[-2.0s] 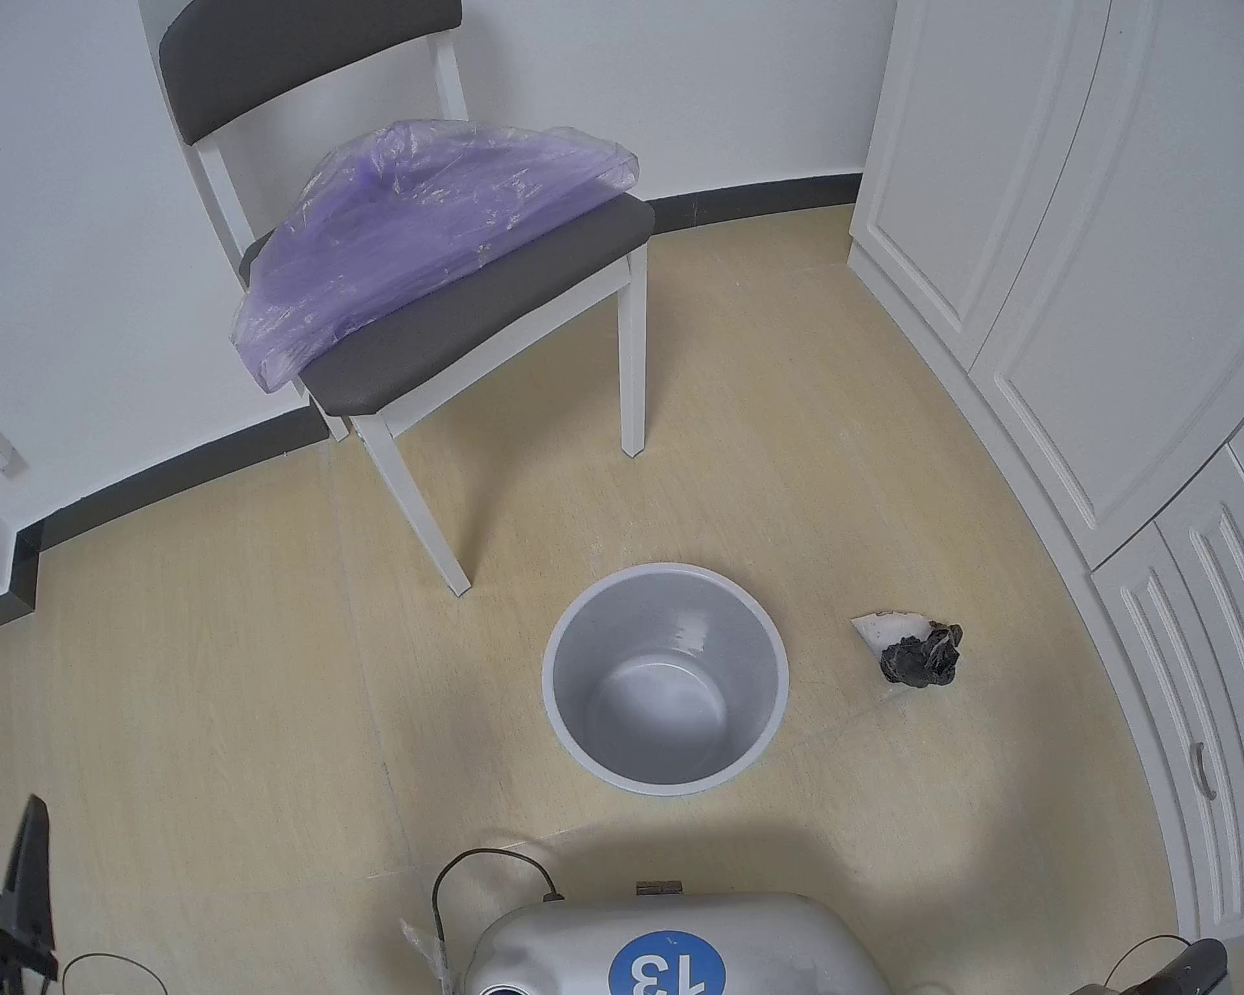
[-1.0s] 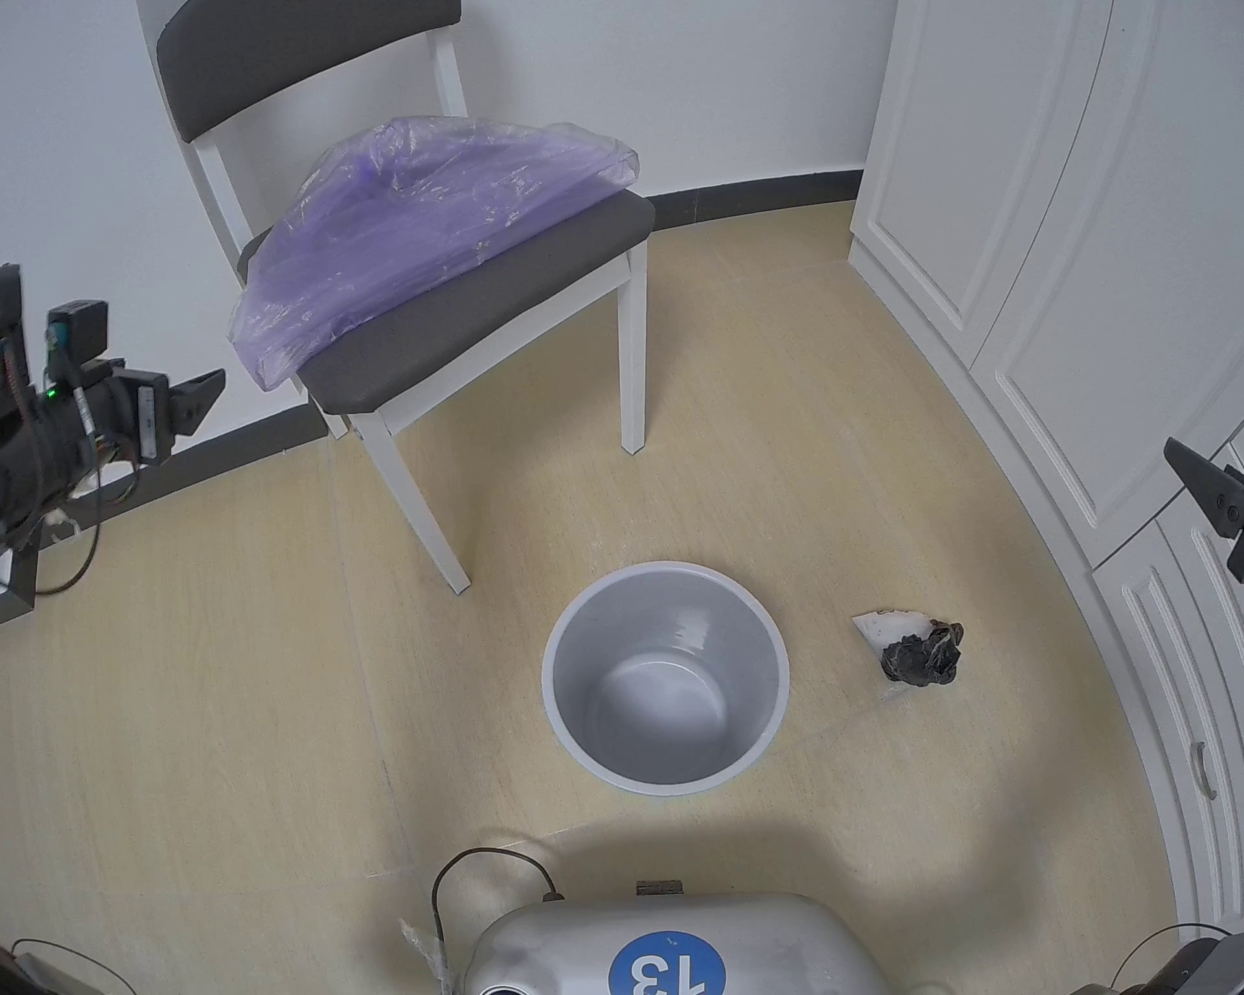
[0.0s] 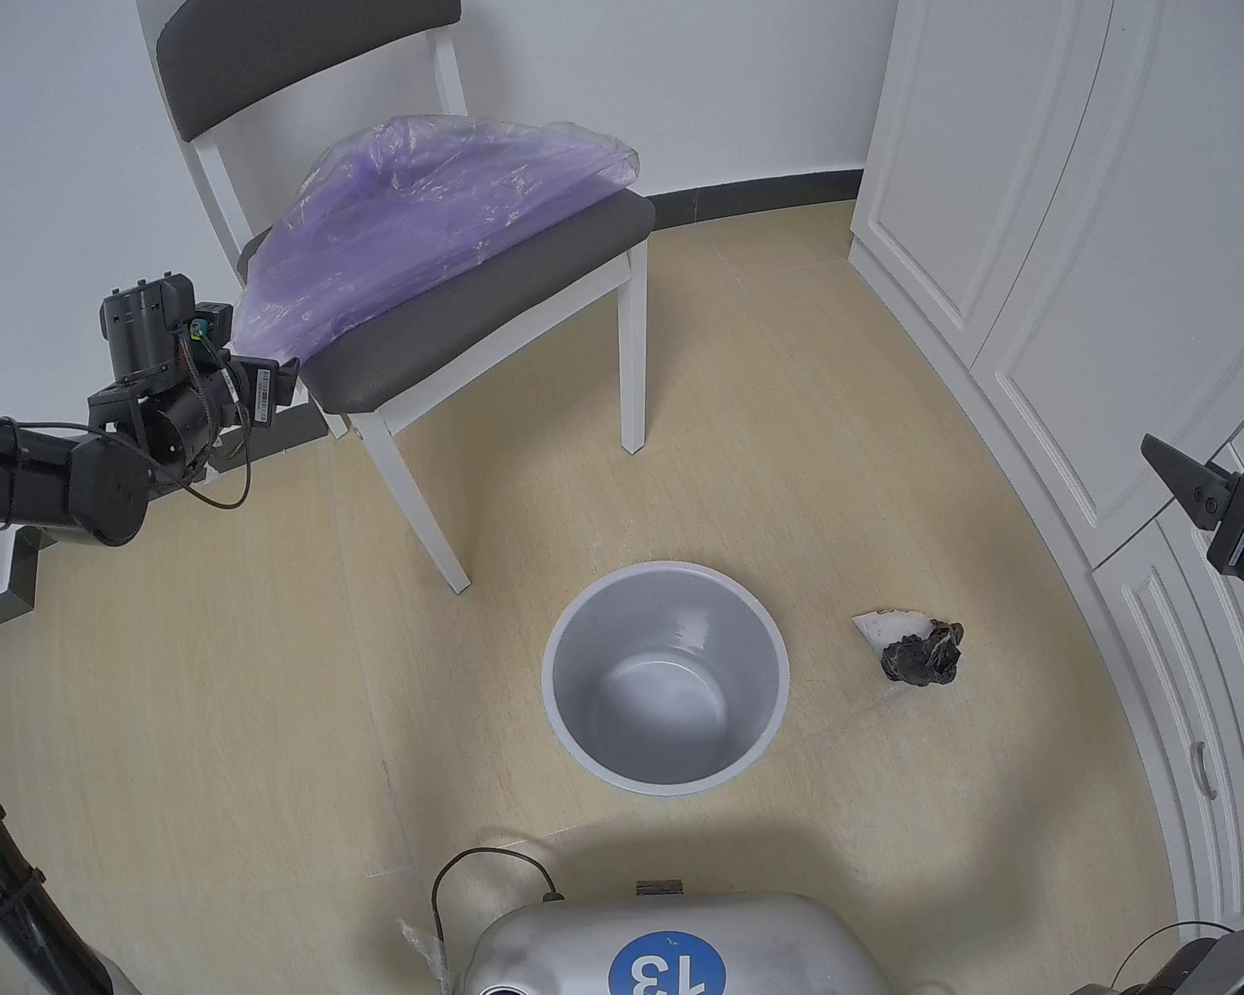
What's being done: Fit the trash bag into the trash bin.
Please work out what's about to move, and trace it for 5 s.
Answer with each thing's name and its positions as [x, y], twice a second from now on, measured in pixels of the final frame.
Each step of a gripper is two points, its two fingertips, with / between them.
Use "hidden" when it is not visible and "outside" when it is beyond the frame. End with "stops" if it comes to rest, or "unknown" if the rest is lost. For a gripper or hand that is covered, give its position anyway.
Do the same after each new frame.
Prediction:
purple plastic trash bag: [412, 222] [414, 221] [423, 218] [437, 219] [440, 217] [437, 238] [442, 307] [447, 377] [441, 381] [435, 385] [441, 356]
robot's left gripper: [205, 360]/[293, 373] [251, 368]/[260, 369] [275, 342]/[280, 343] [276, 293]/[282, 294] [324, 177]/[330, 177] [367, 133]/[375, 134] [361, 71]/[368, 71] [364, 23]/[372, 23] outside outside outside
robot's right gripper: [1153, 442]/[1211, 469] [1156, 440]/[1213, 468] [1129, 477]/[1186, 492] [1086, 531]/[1151, 528] [995, 503]/[1079, 501] [943, 449]/[1037, 459] [945, 436]/[1037, 450] [900, 508]/[994, 510] [870, 530]/[965, 528] [881, 480]/[973, 489] [802, 484]/[896, 495]

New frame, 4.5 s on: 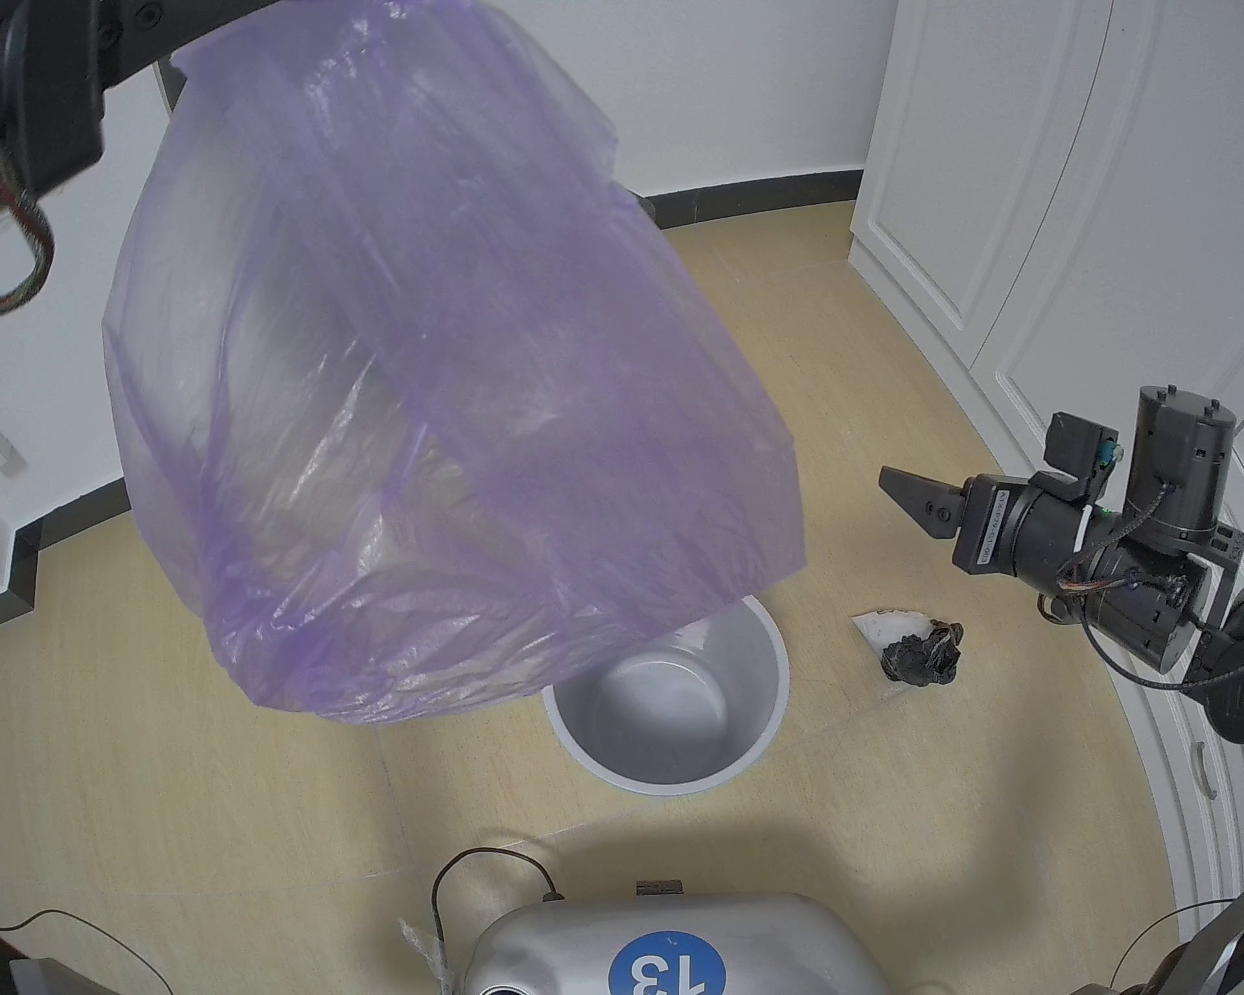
purple plastic trash bag: [435, 385] [441, 356] [447, 328] [449, 307] [439, 317] [447, 312] [455, 307] [478, 303] [529, 447] [601, 567] [656, 620]
robot's left gripper: outside outside outside outside outside outside outside outside [314, 196]/[320, 199] [306, 541]/[312, 545] [502, 544]/[509, 546]
robot's right gripper: [881, 480]/[973, 489] [802, 484]/[896, 495] [789, 494]/[880, 509] [815, 433]/[898, 460] [774, 469]/[841, 510] [774, 501]/[829, 545] [772, 512]/[819, 548] [814, 545]/[816, 546] [885, 626]/[888, 627] [965, 616]/[969, 614] [899, 544]/[903, 543]

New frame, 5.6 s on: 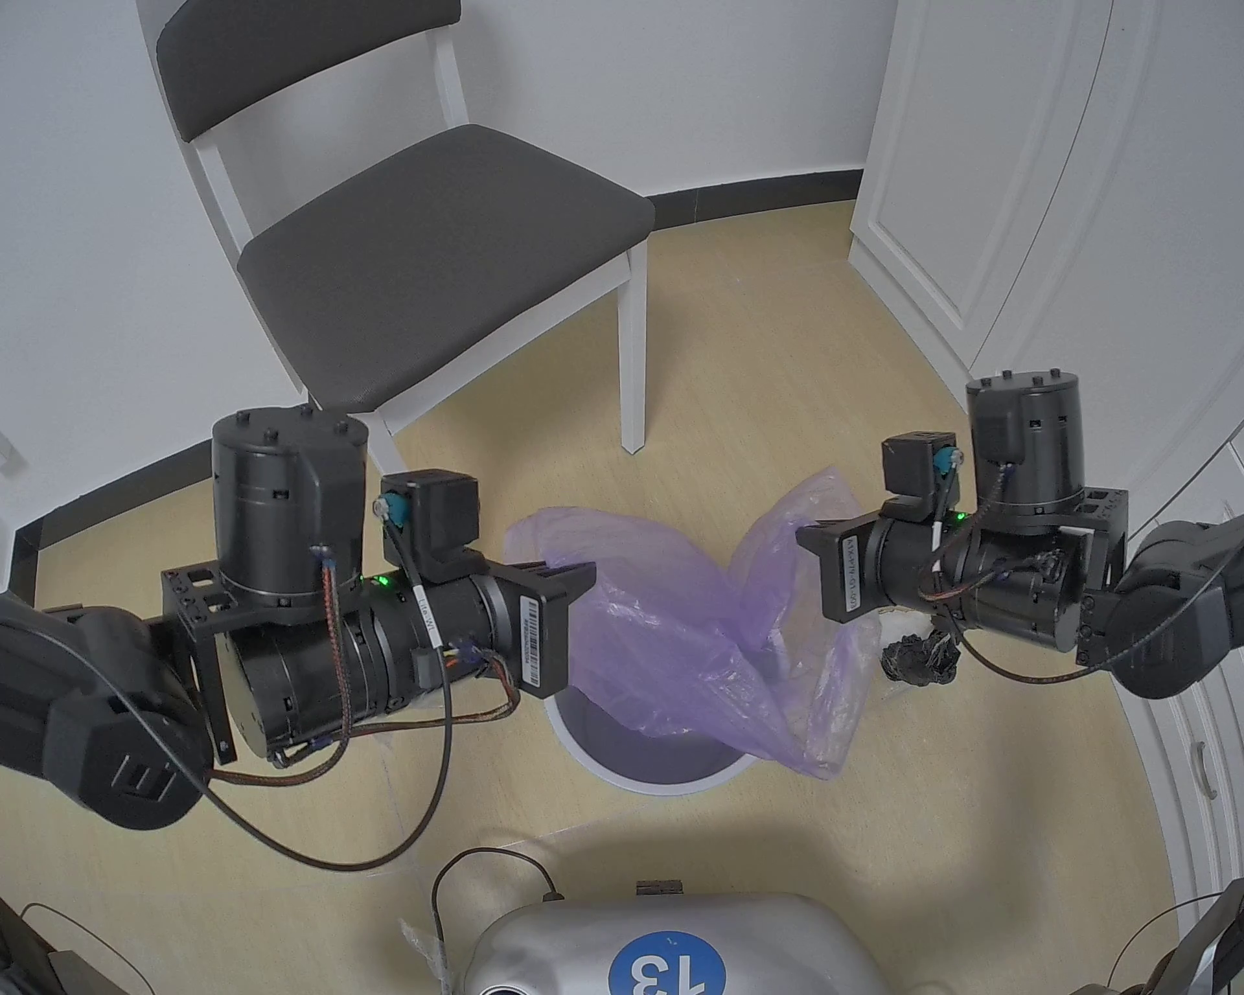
purple plastic trash bag: [700, 637] [663, 649] [640, 664] [667, 659] [681, 677] [694, 696] [718, 696] [736, 698] [728, 697] [709, 692] [693, 703]
robot's left gripper: [587, 577]/[593, 579] [538, 590]/[543, 591] [534, 591]/[539, 592] [557, 551]/[561, 552] [515, 615]/[519, 616] [494, 710]/[499, 711] [595, 657]/[600, 658] [671, 668]/[675, 668] [639, 666]/[642, 667] [580, 638]/[583, 639] [497, 699]/[500, 700]
robot's right gripper: [794, 535]/[799, 534] [715, 585]/[720, 583] [725, 595]/[729, 593] [832, 582]/[836, 581] [904, 620]/[907, 618] [921, 674]/[925, 671] [931, 648]/[935, 646] [915, 656]/[920, 653] [887, 635]/[892, 632] [882, 638]/[887, 635] [889, 650]/[892, 647]

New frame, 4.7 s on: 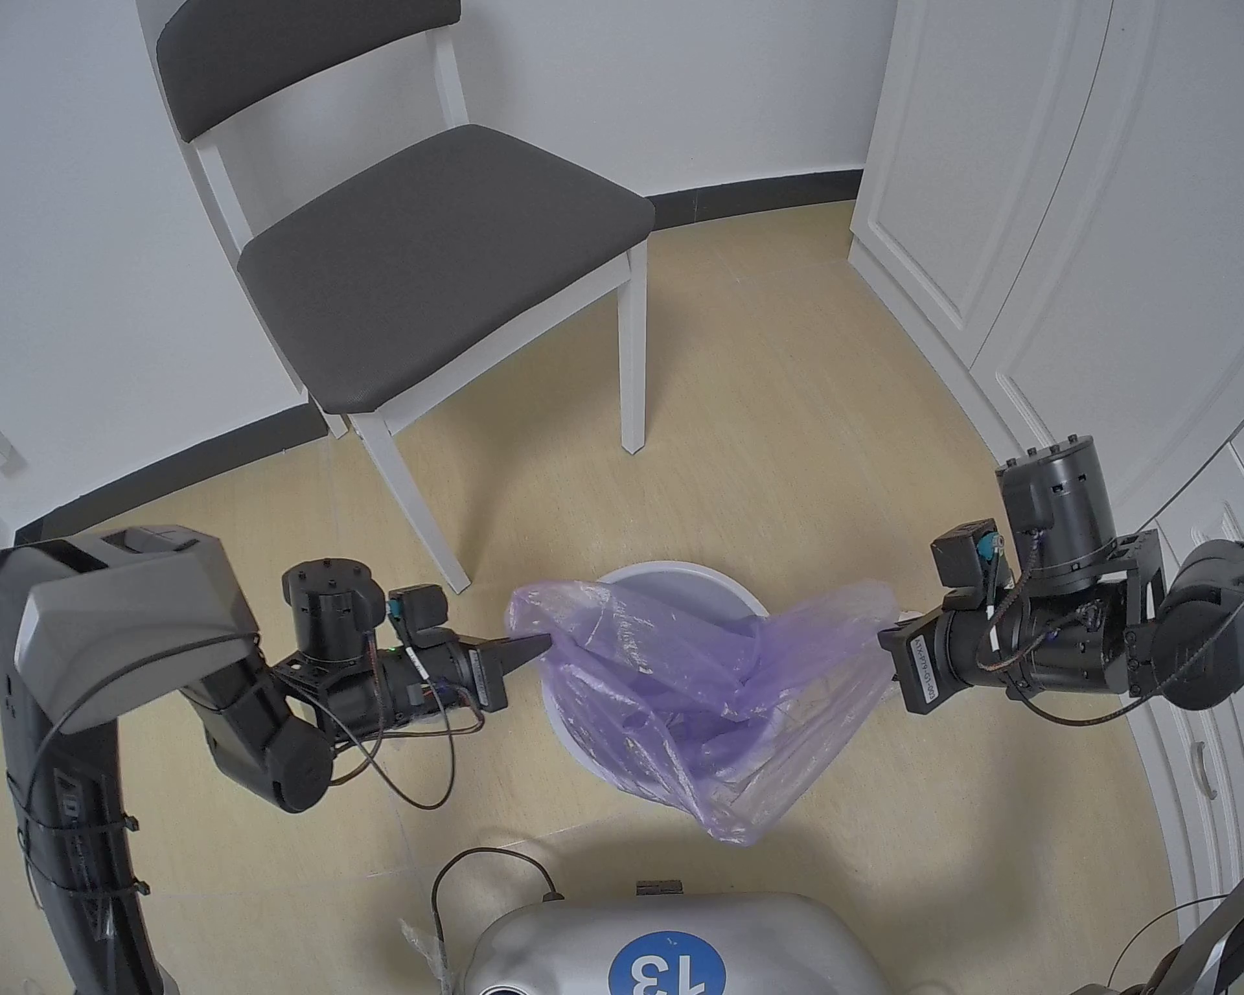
purple plastic trash bag: [700, 692] [688, 711] [682, 711] [678, 722] [673, 720] [673, 718] [675, 721] stops
robot's left gripper: [538, 655]/[541, 656] [489, 687]/[493, 688] [496, 673]/[499, 674] [489, 690]/[492, 691] [500, 680]/[503, 681] [503, 673]/[505, 674] [505, 676]/[508, 678] [480, 676]/[521, 697] [465, 675]/[522, 703] stops
robot's right gripper: [885, 637]/[889, 634] [884, 667]/[888, 665] [877, 686]/[881, 683] [891, 733]/[895, 730] [879, 738]/[882, 735] [841, 777]/[909, 713] [819, 757]/[892, 675] [695, 699]/[766, 615] [671, 734]/[728, 647] [654, 737]/[710, 653] [688, 679]/[690, 675]

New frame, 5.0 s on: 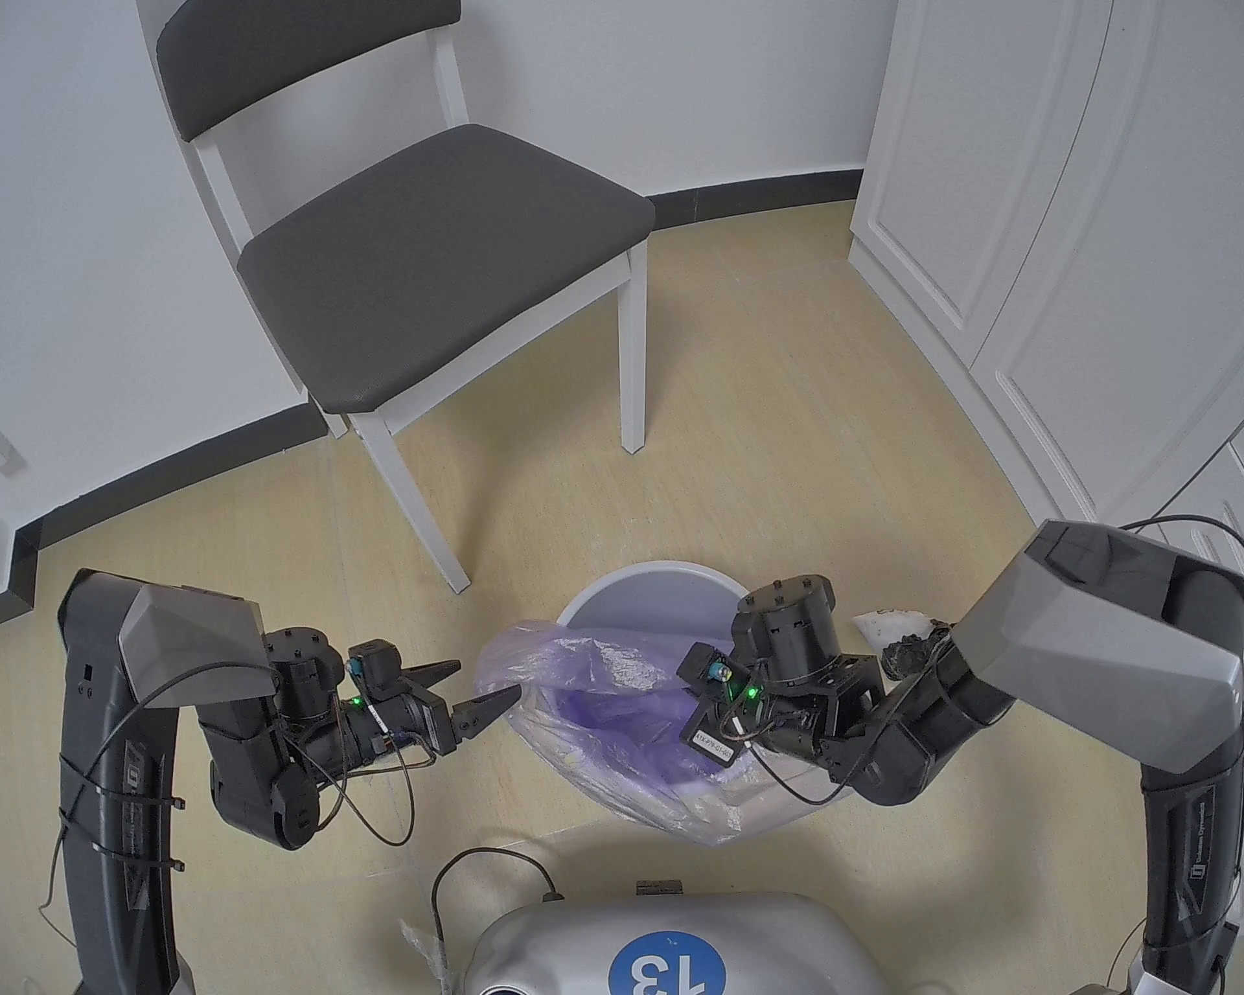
purple plastic trash bag: [680, 725] [688, 702] [682, 679] [675, 663] [679, 665] [679, 671] [678, 672] [677, 674] [675, 673] [672, 679] [669, 687]
robot's left gripper: [462, 668]/[519, 696] [459, 663]/[517, 691] [456, 657]/[515, 685] [455, 655]/[513, 683] [452, 646]/[511, 675] [462, 614]/[529, 644] [494, 608]/[568, 647] [502, 550]/[580, 587] [508, 517]/[584, 549] [508, 524]/[580, 554] [497, 533]/[567, 560]
robot's right gripper: [688, 679]/[690, 675] [698, 587]/[701, 583] [700, 529]/[703, 526] [662, 533]/[665, 530] [667, 531]/[670, 528] [631, 561]/[702, 491] [727, 616]/[798, 541] [784, 599]/[857, 531] [782, 583]/[853, 523] [783, 589]/[851, 533] [774, 598]/[841, 545]

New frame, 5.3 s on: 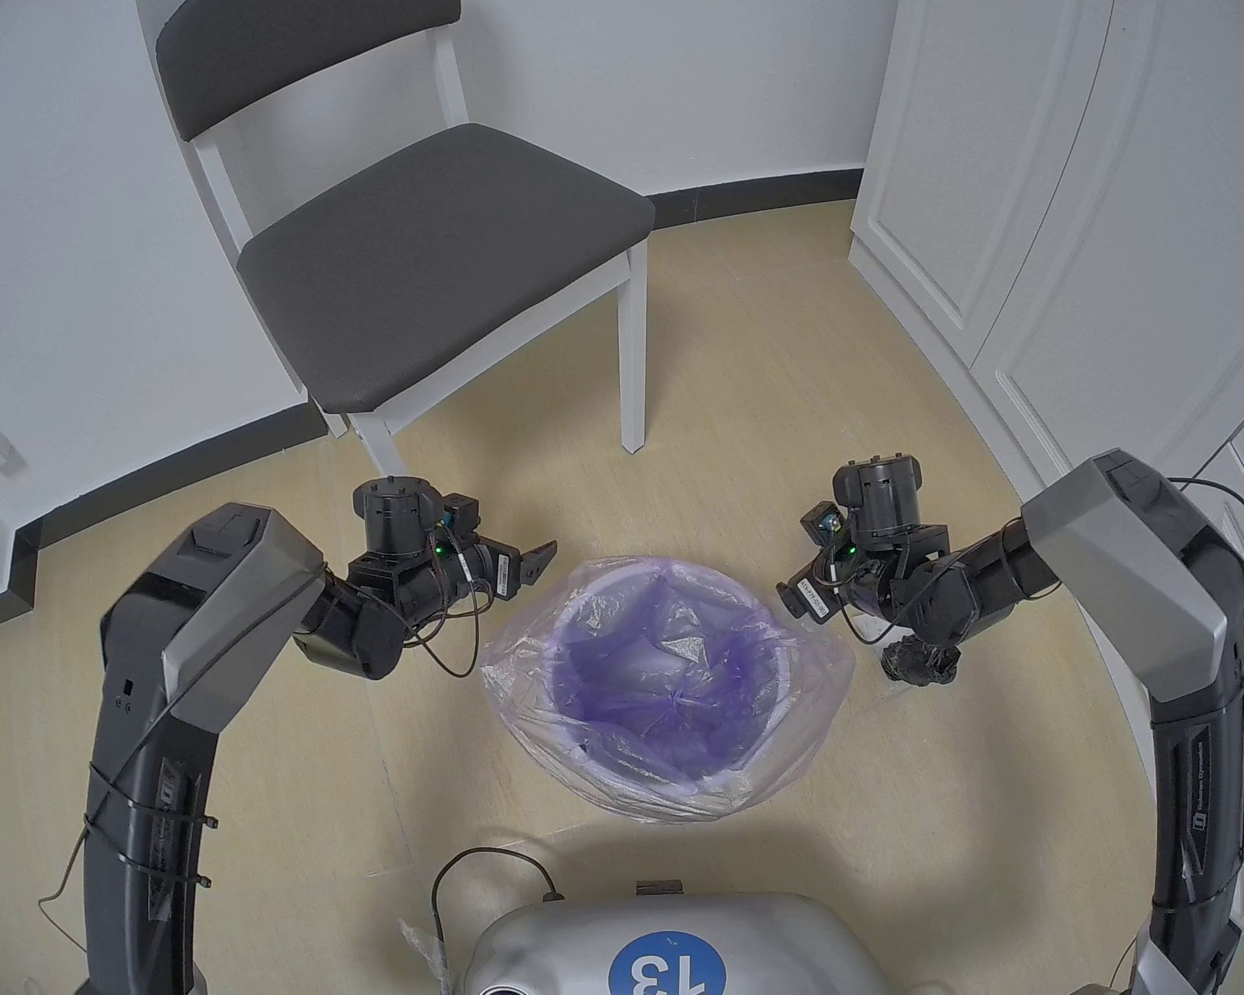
robot's left gripper: [480, 526]/[553, 553] [448, 603]/[523, 639] [441, 636]/[516, 673] [463, 634]/[533, 667] [471, 635]/[539, 664] [442, 644]/[514, 676] [405, 634]/[485, 670] [350, 599]/[438, 629] [294, 556]/[384, 587] [280, 547]/[370, 580] [288, 556]/[378, 591]
robot's right gripper: [784, 581]/[853, 526] [819, 614]/[887, 551] [825, 660]/[891, 595] [794, 674]/[856, 615] [787, 676]/[848, 623] [818, 679]/[883, 620] [867, 669]/[939, 611] [908, 646]/[986, 614] [903, 657]/[976, 634] [907, 679]/[974, 663] [894, 677]/[959, 669]

